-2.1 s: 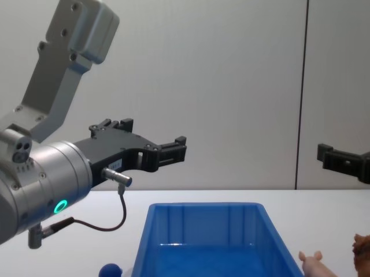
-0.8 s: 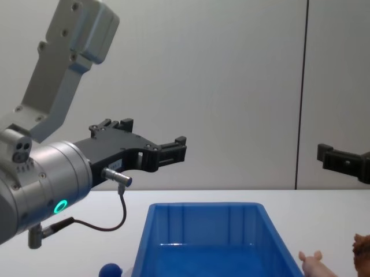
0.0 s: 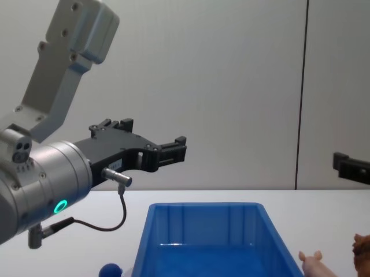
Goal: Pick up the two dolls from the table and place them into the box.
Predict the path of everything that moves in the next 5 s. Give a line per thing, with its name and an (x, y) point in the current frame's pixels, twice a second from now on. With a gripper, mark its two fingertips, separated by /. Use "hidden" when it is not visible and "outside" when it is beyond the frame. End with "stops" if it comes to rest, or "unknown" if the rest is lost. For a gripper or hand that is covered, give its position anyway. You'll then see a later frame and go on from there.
brown toy lion: (364, 259) (364, 259) (364, 259) (364, 259) (364, 259) (364, 259) (364, 259) (360, 256) (340, 219) (312, 186) (258, 190)
robot's right gripper: (337, 163)/outside (354, 195)/outside (358, 233)/outside (353, 261)/outside outside outside outside outside (345, 255)/(361, 252) (305, 204)/(320, 201) (248, 195)/(266, 190)

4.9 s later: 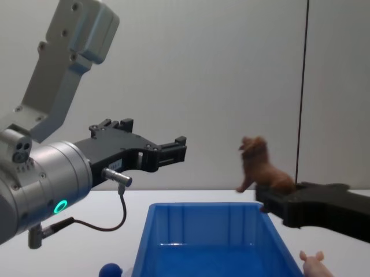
brown toy lion: (264, 171) (237, 269) stops
pink toy pig: (316, 268) (316, 268) (316, 268) (316, 268) (316, 268) (316, 268) (319, 267) (325, 265) (317, 241) (274, 210) (220, 248)
robot's right gripper: (258, 193)/(272, 189) (232, 203)/(267, 193) (256, 202)/(303, 191) (293, 221)/(345, 209) (309, 258)/(363, 245) outside/(357, 274) outside outside (315, 259)/(335, 253) (272, 211)/(291, 205) (240, 205)/(273, 197)

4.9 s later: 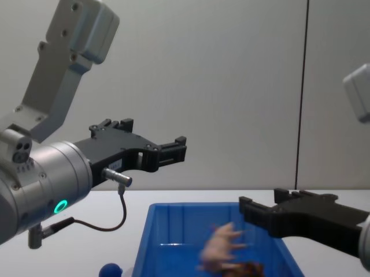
brown toy lion: (239, 272) (235, 271) (231, 271) stops
robot's left gripper: (130, 126)/(179, 145) (130, 126)/(179, 145) (130, 127)/(179, 145) (129, 127)/(179, 145) (112, 138)/(161, 155) (84, 168)/(132, 184) (70, 198)/(117, 218) (65, 221)/(110, 244) (72, 235)/(116, 258) (81, 248)/(124, 271) (90, 262)/outside
robot's right gripper: (244, 205)/(272, 198) (245, 204)/(293, 193) (282, 198)/(333, 189) (302, 197)/(355, 189) (307, 197)/(361, 189) stops

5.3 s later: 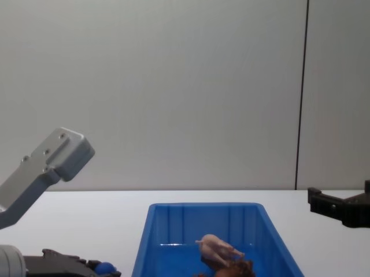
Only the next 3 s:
blue toy figure: (105, 272) (106, 267) (109, 217) (138, 175) (157, 211) (176, 247) (187, 268)
robot's left gripper: (96, 269)/outside (101, 260)/(111, 265) (108, 206)/(114, 209) (137, 164)/(142, 166) (171, 146)/(188, 154) (174, 138)/(212, 155) (175, 136)/(218, 155)

